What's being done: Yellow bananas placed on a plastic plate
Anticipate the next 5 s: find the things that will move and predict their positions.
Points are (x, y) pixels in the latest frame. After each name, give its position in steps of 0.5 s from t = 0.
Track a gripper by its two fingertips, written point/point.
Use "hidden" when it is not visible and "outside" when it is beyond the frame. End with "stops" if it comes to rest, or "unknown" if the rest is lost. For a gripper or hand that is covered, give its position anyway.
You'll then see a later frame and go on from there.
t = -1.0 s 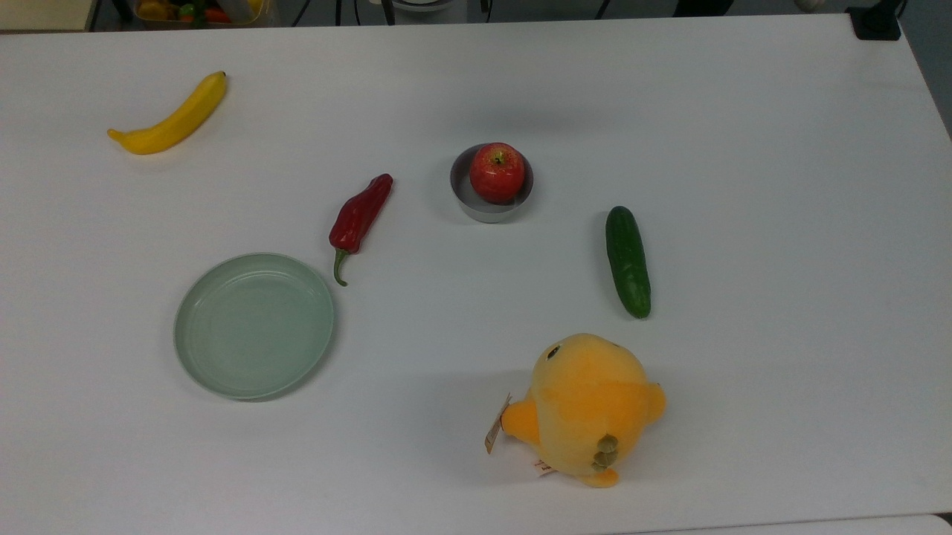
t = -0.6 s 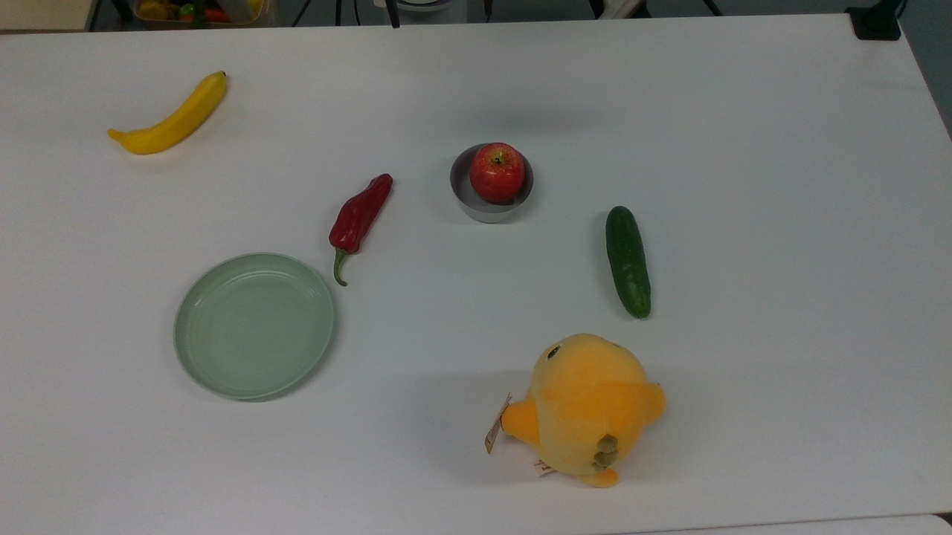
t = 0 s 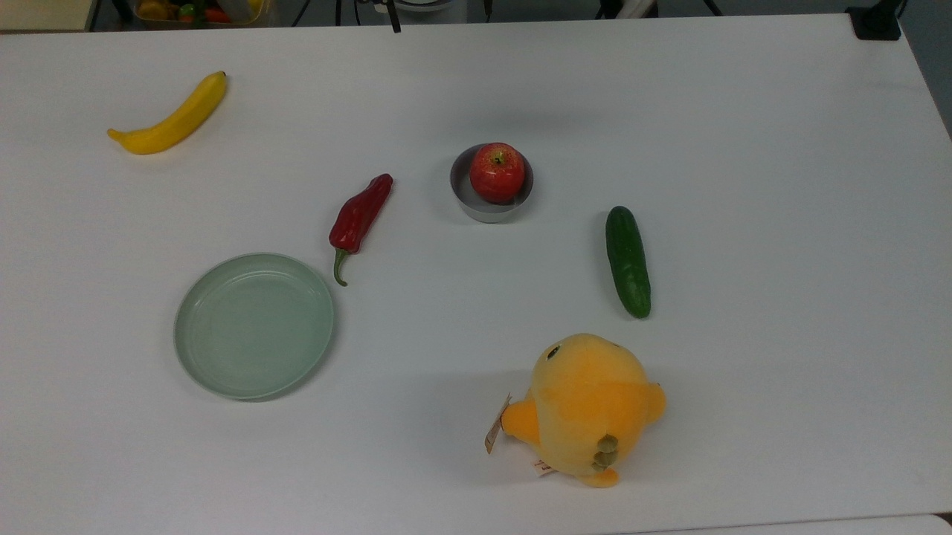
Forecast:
yellow banana: (177, 123) (177, 123) (177, 123) (177, 123) (177, 123) (177, 123) (177, 123) (177, 123) (173, 126) (161, 136) (154, 153)
gripper: (398, 28)/(479, 11) (399, 31)/(478, 11) (404, 42)/(476, 14) (300, 32)/(377, 15) (190, 48)/(262, 46) (179, 93)/(240, 98) (157, 109)/(215, 118) (152, 116)/(203, 126) (164, 120)/(195, 126) (170, 122)/(187, 126) (163, 143)/(181, 146)

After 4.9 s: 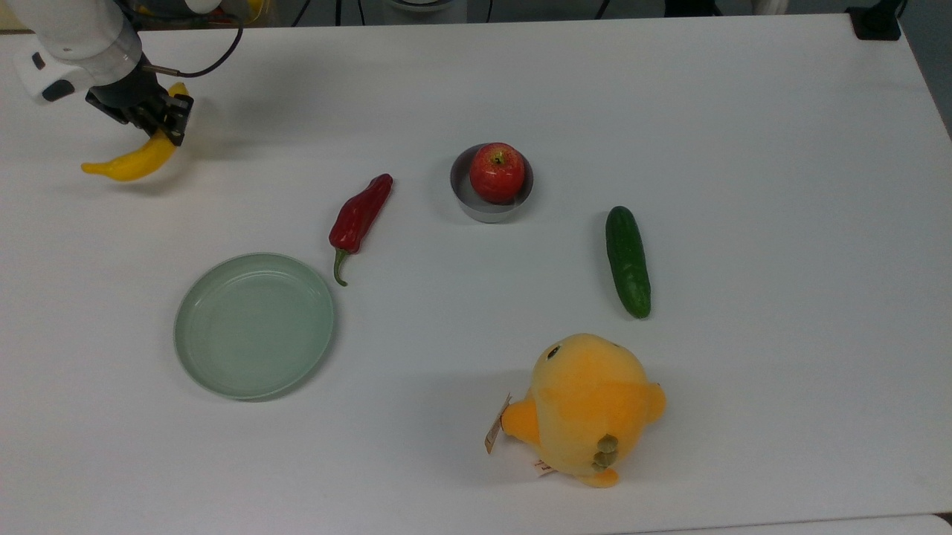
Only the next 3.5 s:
yellow banana: (152, 147) (175, 204) (209, 301) (226, 321) (248, 337) stops
gripper: (161, 139)/(179, 142) (189, 193)/(206, 199) (223, 294)/(238, 303) (239, 313)/(255, 323) (230, 305)/(273, 331) (209, 241)/(264, 267) (230, 42)/(297, 57) outside

